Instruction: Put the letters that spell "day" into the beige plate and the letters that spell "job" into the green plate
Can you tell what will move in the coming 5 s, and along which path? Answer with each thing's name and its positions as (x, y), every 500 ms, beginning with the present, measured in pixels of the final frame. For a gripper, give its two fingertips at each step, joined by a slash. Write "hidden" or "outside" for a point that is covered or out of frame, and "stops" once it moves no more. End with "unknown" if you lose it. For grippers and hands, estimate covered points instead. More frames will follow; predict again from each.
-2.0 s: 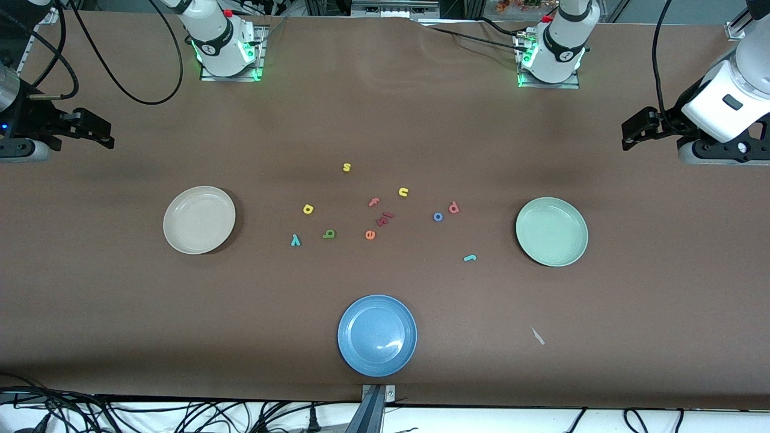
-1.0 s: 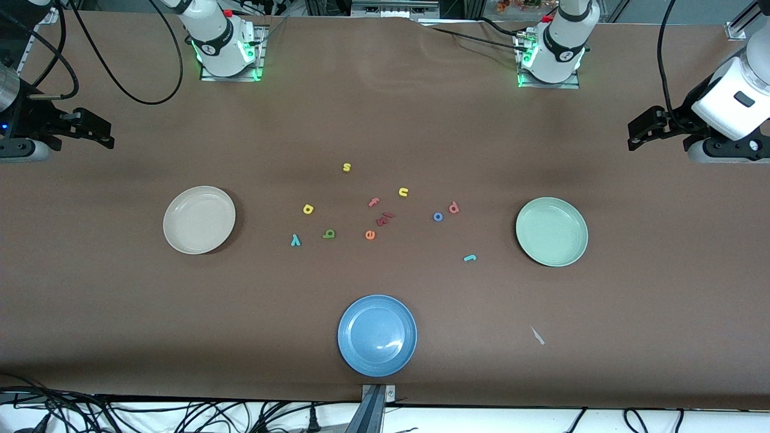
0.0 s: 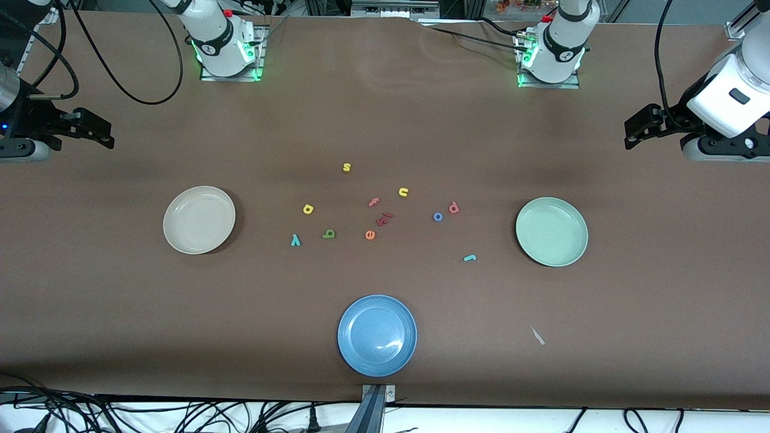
robot's left gripper: (628, 144)/(679, 145) (624, 143)/(675, 145) (623, 143)/(674, 145) (623, 143)/(674, 145) (623, 142)/(674, 144) (624, 140)/(675, 142) (617, 139)/(668, 142) (538, 146)/(583, 157) (479, 188)/(515, 205) (465, 215)/(490, 241) (461, 229)/(478, 257)
robot's right gripper: (63, 146)/(111, 145) (63, 146)/(111, 144) (63, 146)/(111, 144) (63, 146)/(111, 144) (63, 146)/(111, 144) (63, 146)/(111, 144) (64, 146)/(112, 144) (79, 150)/(125, 147) (143, 169)/(185, 164) (231, 192)/(267, 194) (270, 197)/(302, 203)

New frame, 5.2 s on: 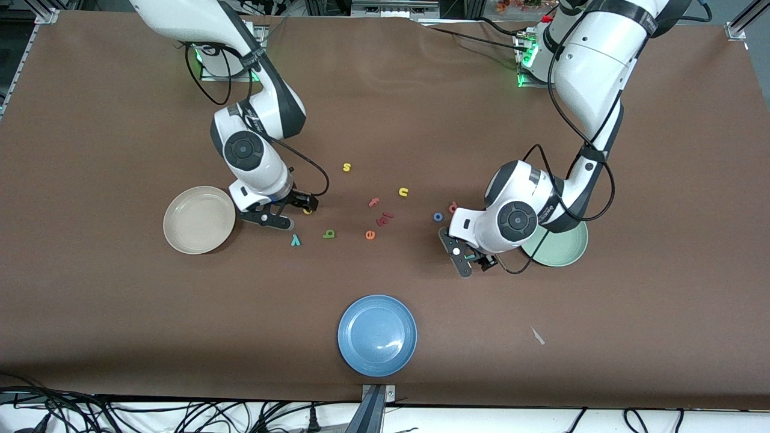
yellow letter d: (308, 209) (308, 209) (308, 209) (308, 209) (308, 209) hidden hidden hidden hidden (208, 232) hidden
robot's left gripper: (461, 230)/(476, 259) (470, 245)/(480, 269) (467, 248)/(474, 265) (467, 258)/(468, 260) (502, 234)/(503, 237) (542, 208)/(544, 211) (543, 215)/(545, 218) (536, 206)/(549, 228) (511, 189)/(533, 215) (469, 180)/(497, 198) (441, 190)/(468, 206)
robot's right gripper: (276, 202)/(307, 209) (289, 207)/(318, 215) (294, 208)/(322, 217) (299, 210)/(321, 217) (304, 212)/(316, 216) (305, 212)/(315, 215) (305, 211)/(313, 214) (268, 220)/(277, 221) (223, 227)/(233, 227) (192, 229)/(208, 229) (203, 229)/(235, 228)

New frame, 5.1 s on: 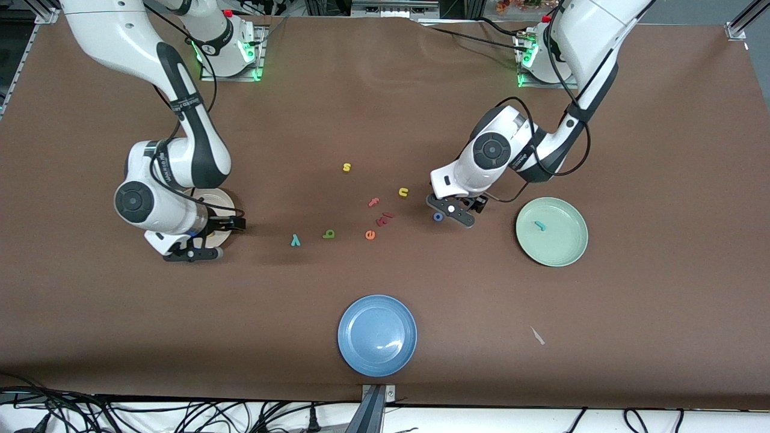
robot's left gripper: (439, 191)/(466, 207) (441, 200)/(462, 213) (445, 203)/(460, 212) (450, 205)/(458, 210) (472, 205)/(481, 210) (524, 220)/(532, 226) (523, 224)/(530, 230) (538, 231)/(546, 238) (533, 227)/(551, 244) (501, 209)/(528, 229) (438, 191)/(468, 204)
robot's right gripper: (207, 230)/(239, 228) (241, 234)/(273, 232) (268, 239)/(299, 239) (279, 244)/(309, 244) (285, 245)/(306, 245) (288, 246)/(302, 246) (290, 246)/(299, 246) (290, 244)/(299, 244) (269, 243)/(278, 244) (232, 237)/(241, 237) (197, 221)/(206, 220)

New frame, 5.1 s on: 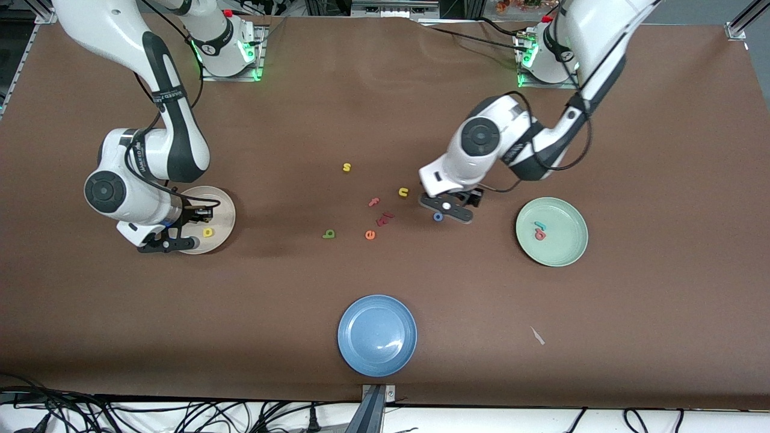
blue letter o: (438, 216) hidden hidden hidden hidden hidden hidden hidden hidden hidden (531, 236)
robot's left gripper: (431, 190)/(461, 203) (423, 207)/(452, 216) (425, 214)/(450, 222) (427, 214)/(447, 220) (433, 214)/(442, 216) (447, 212)/(455, 214) (485, 223)/(493, 226) (531, 234)/(538, 239) (531, 229)/(551, 243) (525, 223)/(557, 243) (548, 207)/(590, 227)
robot's right gripper: (195, 220)/(205, 220) (193, 218)/(204, 217) (203, 219)/(235, 217) (255, 221)/(287, 224) (295, 224)/(326, 230) (308, 228)/(338, 235) (314, 229)/(342, 235) (319, 229)/(340, 234) (320, 231)/(338, 235) stops

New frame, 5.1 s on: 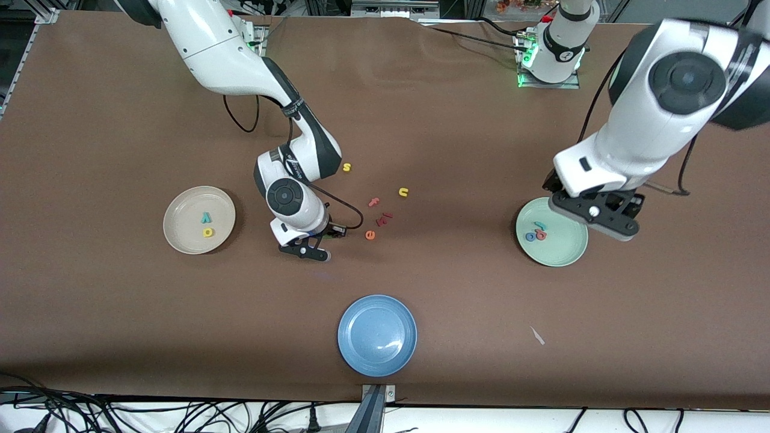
green letter a: hidden hidden hidden hidden (246, 221) (209, 222) (203, 225) hidden hidden (203, 225) (203, 225)
robot's left gripper: (555, 200)/(600, 219) (591, 174)/(643, 189) (614, 153)/(667, 159) (619, 138)/(669, 143) (623, 139)/(672, 142) (638, 142)/(689, 143) (638, 140)/(689, 143) (641, 145)/(691, 147) (637, 145)/(688, 147) (636, 148)/(687, 151) (635, 150)/(686, 153)
robot's right gripper: (323, 233)/(334, 235) (324, 233)/(333, 235) (326, 237)/(335, 239) (293, 236)/(303, 238) (245, 219)/(255, 219) (203, 219)/(213, 218) (191, 219)/(222, 216) (206, 200)/(241, 200) (193, 185)/(231, 184) (140, 148)/(185, 146) (89, 124)/(138, 127)

